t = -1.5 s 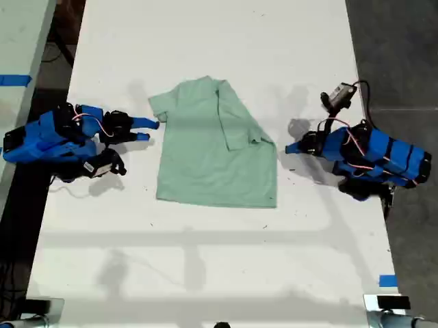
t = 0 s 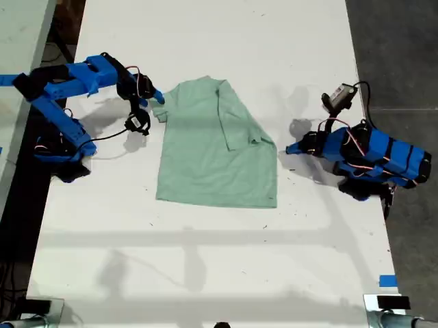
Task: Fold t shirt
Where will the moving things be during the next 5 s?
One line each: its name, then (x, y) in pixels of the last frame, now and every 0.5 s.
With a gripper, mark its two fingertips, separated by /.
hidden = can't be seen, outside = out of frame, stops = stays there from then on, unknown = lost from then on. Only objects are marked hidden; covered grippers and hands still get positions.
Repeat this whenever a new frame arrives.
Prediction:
robot's left gripper: (161, 97)/(151, 98) (164, 91)/(164, 91) (219, 108)/(218, 108) (191, 73)/(191, 73) (151, 122)/(151, 122) (157, 139)/(157, 139) stops

